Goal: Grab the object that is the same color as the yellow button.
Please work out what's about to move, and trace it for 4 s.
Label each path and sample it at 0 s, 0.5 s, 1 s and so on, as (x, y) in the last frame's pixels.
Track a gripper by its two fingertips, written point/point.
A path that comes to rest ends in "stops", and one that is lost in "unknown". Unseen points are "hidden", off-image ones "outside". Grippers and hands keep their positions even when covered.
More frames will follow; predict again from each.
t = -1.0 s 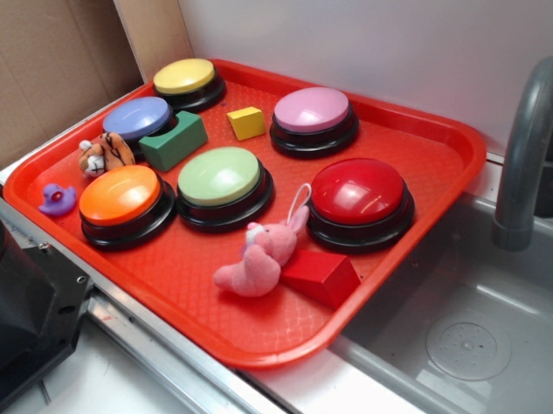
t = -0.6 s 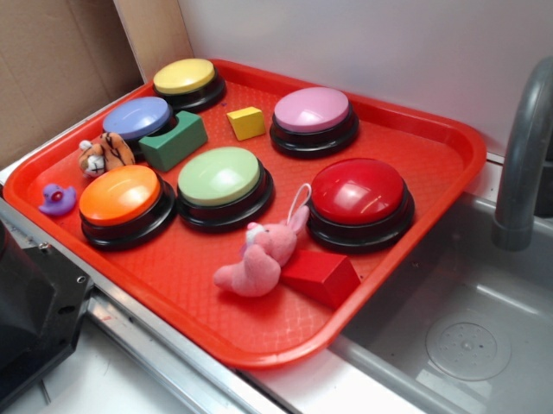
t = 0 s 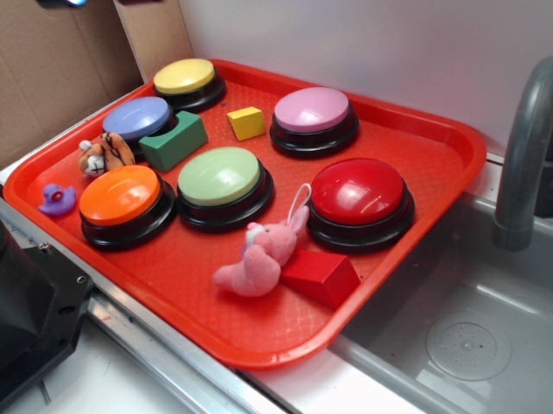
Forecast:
yellow block: (246, 123) (246, 123) (246, 123) (246, 123) (246, 123) (247, 124) (251, 125) (246, 120) (226, 83)
robot's right gripper: (84, 16)/(148, 10) (152, 51)/(217, 45) (184, 75)/(245, 67) (199, 93)/(257, 82) (216, 114)/(272, 104) (224, 126)/(279, 114) (234, 137)/(287, 123) (237, 137)/(278, 126) (207, 81)/(252, 77)

